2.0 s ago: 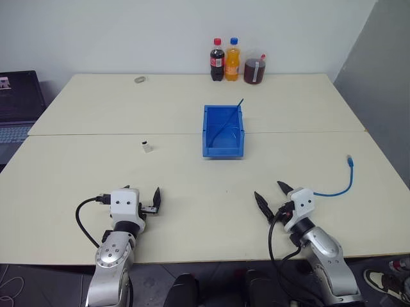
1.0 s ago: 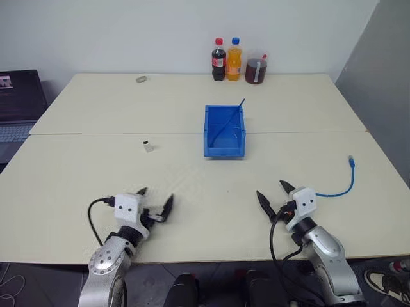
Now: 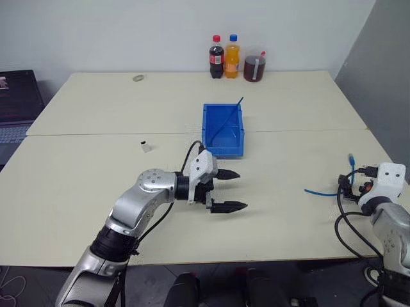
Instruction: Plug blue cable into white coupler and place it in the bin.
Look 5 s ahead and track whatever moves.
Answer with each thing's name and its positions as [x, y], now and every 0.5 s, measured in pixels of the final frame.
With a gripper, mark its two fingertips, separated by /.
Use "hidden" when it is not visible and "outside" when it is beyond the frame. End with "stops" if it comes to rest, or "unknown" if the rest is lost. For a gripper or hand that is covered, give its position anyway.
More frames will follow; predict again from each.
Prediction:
blue cable with plug: [343, 188] [343, 188] [347, 188] [335, 193] [296, 198] [257, 203] [249, 204] [249, 204] [250, 205] [268, 161] [275, 145]
left gripper: [240, 176]/[248, 205] [245, 175]/[252, 203] [240, 172]/[249, 201] [222, 177]/[230, 204] [202, 183]/[211, 210] [183, 190]/[192, 216] [196, 188]/[203, 210] [206, 194]/[209, 207] [207, 201]/[208, 206] [221, 174]/[223, 178] [222, 168]/[222, 171]
right gripper: [340, 178]/[366, 172] [343, 169]/[356, 167] [337, 168]/[343, 166] [309, 177]/[310, 170] [274, 193]/[274, 176] [240, 210]/[238, 182] [239, 220]/[242, 191] [243, 218]/[250, 190] [243, 213]/[253, 187] [227, 204]/[238, 185] [219, 177]/[230, 166]

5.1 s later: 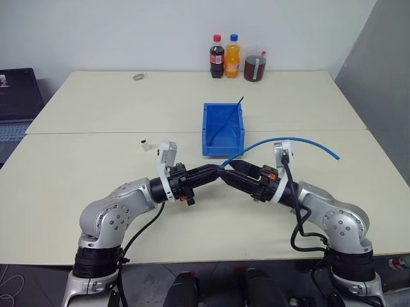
blue cable with plug: [276, 141] [279, 142] [280, 143] [275, 146] [279, 146] [290, 143] [290, 143] [290, 143] [291, 143] [291, 144] [295, 146]
left gripper: [222, 166]/[222, 170] [223, 168]/[224, 172] [223, 170]/[225, 175] [217, 171]/[225, 183] [179, 168]/[201, 183] [134, 164]/[163, 165] [131, 152]/[159, 155] [132, 146]/[156, 148] [137, 146]/[154, 147] [142, 145]/[151, 146] [145, 147]/[154, 150]
right gripper: [218, 171]/[229, 162] [219, 169]/[225, 163] [220, 168]/[222, 165] [217, 175]/[219, 172] [223, 173]/[225, 169] [234, 166]/[236, 163] [234, 166]/[236, 162] [235, 165]/[237, 162] [235, 166]/[237, 163] [236, 167]/[238, 164] [238, 170]/[240, 167]

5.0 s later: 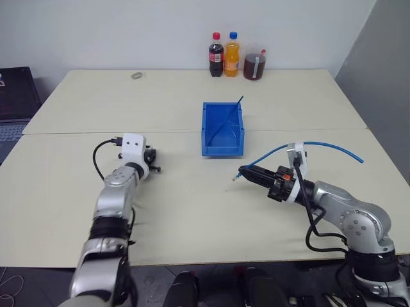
blue cable with plug: [295, 146] [296, 161] [279, 158] [241, 162] [230, 164] [225, 167] [220, 170] [218, 168] stops
white coupler: [149, 148] [190, 195] [193, 201] [193, 204] [193, 205] [193, 206] [193, 206] [192, 207] stops
left gripper: [145, 147]/[154, 150] [191, 191]/[197, 202] [195, 198]/[199, 209] [194, 200]/[198, 212] [194, 201]/[198, 213] stops
right gripper: [238, 170]/[240, 167] [240, 191]/[242, 187] [225, 190]/[227, 185] [198, 195]/[200, 189] [190, 197]/[192, 191] [187, 200]/[189, 194] [184, 203]/[186, 197] stops

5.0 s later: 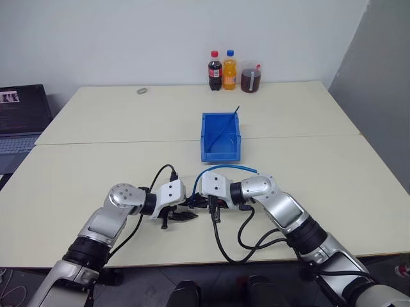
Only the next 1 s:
blue cable with plug: [215, 169] [242, 144] [286, 86]
white coupler: [192, 210] [200, 186] [220, 125]
left gripper: [193, 203]/[199, 216] [191, 180]/[198, 202] [186, 145]/[200, 166]
right gripper: [186, 205]/[188, 199] [202, 178]/[203, 173] [227, 114]/[228, 111]

